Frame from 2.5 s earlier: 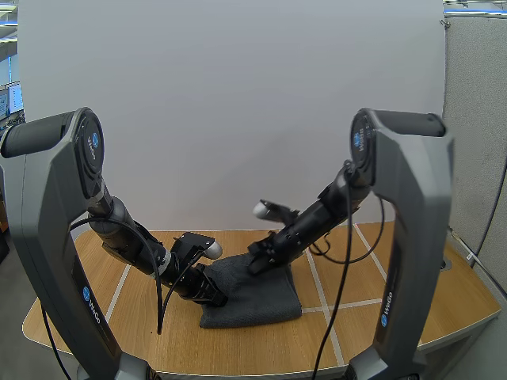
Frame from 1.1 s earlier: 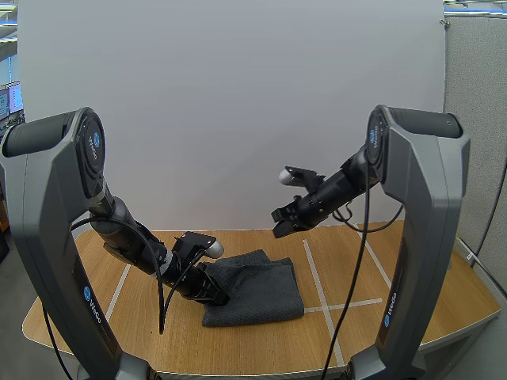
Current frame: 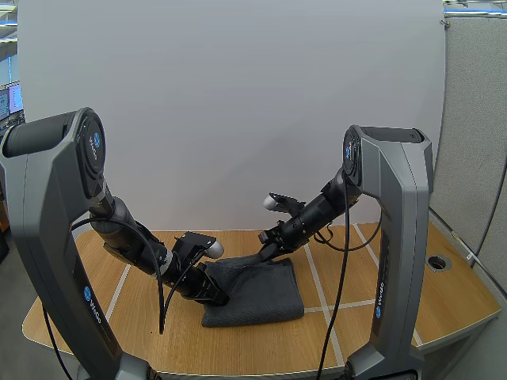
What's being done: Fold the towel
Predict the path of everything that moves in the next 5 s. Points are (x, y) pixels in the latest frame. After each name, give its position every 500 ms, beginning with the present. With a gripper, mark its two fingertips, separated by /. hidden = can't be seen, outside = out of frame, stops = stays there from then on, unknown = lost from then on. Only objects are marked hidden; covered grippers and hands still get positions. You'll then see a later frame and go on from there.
robot's left gripper: (222, 303)/(222, 303) (222, 303)/(222, 303) (222, 303)/(222, 303) (222, 303)/(222, 303) (222, 303)/(222, 303) (221, 303)/(221, 303) (216, 280)/(216, 280) (215, 260)/(215, 260) (210, 272)/(210, 272) (219, 244)/(219, 244) (180, 253)/(202, 270)
robot's right gripper: (258, 257)/(262, 257) (284, 255)/(284, 255) (290, 251)/(295, 251) (285, 231)/(297, 232) (277, 260)/(277, 260) (276, 281)/(276, 281) (267, 259)/(267, 259) (274, 258)/(274, 258) (281, 280)/(281, 280) (293, 238)/(293, 238) (315, 170)/(315, 170)

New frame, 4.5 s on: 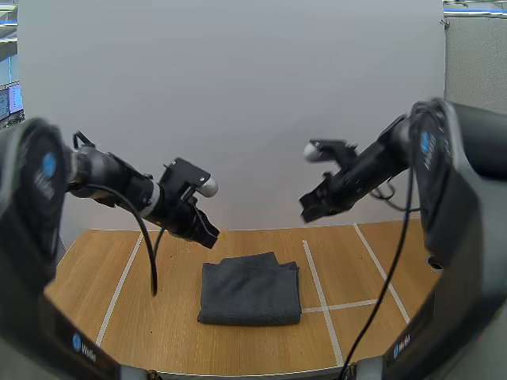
dark gray towel: (250, 290) (250, 290) (250, 290) (250, 290) (250, 290) (254, 291) (258, 292) (244, 287) (204, 277) (155, 267) (118, 257)
robot's left gripper: (219, 244)/(219, 244) (180, 253)/(202, 270) (182, 295)/(202, 300) (188, 291)/(206, 288) (204, 283)/(220, 277) (218, 284)/(234, 278) (229, 284)/(238, 282) (224, 276)/(226, 275) (180, 269)/(182, 268) (125, 253)/(128, 253) (95, 239)/(97, 239)
robot's right gripper: (293, 238)/(293, 238) (315, 170)/(315, 170) (315, 167)/(315, 167) (318, 169)/(318, 169) stops

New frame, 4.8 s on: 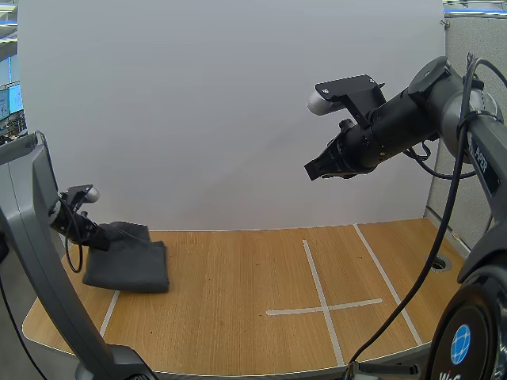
dark gray towel: (126, 259) (107, 254) (95, 247) stops
robot's left gripper: (109, 247)/(111, 247) (84, 239)/(87, 240) (74, 231)/(76, 231) (73, 231)/(76, 231) (78, 230)/(80, 231) (77, 230)/(79, 231) (62, 200)/(78, 211) (43, 142)/(62, 155) (54, 76)/(54, 76) (65, 34)/(65, 34) (65, 34)/(65, 34)
robot's right gripper: (320, 172)/(320, 172) (320, 172)/(320, 172) (320, 172)/(320, 172) (320, 172)/(320, 172) (320, 172)/(320, 172) (320, 172)/(320, 172) (320, 172)/(320, 172) (320, 172)/(320, 172) (301, 152)/(301, 152) (283, 124)/(283, 124) (293, 71)/(293, 71)

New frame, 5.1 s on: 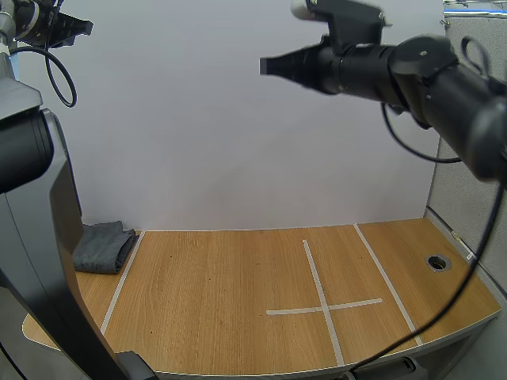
robot's left gripper: (65, 34)/(65, 34) (65, 34)/(65, 34) (65, 34)/(65, 34) (72, 11)/(72, 11) (108, 65)/(108, 65) (89, 134)/(89, 134) (77, 136)/(77, 136) (79, 161)/(79, 161) (82, 170)/(82, 170) (83, 172)/(83, 172) (113, 217)/(113, 217)
robot's right gripper: (306, 53)/(306, 53) outside outside outside outside outside (361, 140)/(361, 140) (335, 255)/(335, 255) (332, 301)/(332, 301) (337, 296)/(337, 296) (337, 295)/(337, 295)

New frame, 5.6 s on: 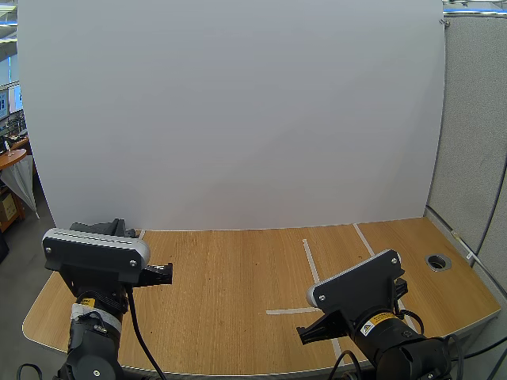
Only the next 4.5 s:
robot's left gripper: (119, 228)/(119, 228) (151, 233)/(151, 233) (154, 262)/(154, 262) (145, 279)/(145, 279) stops
robot's right gripper: (337, 295)/(337, 295) (337, 295)/(337, 295) (337, 295)/(337, 295) (337, 295)/(337, 295) (337, 295)/(337, 295) (324, 293)/(324, 293) (330, 294)/(330, 294) (339, 292)/(339, 292) stops

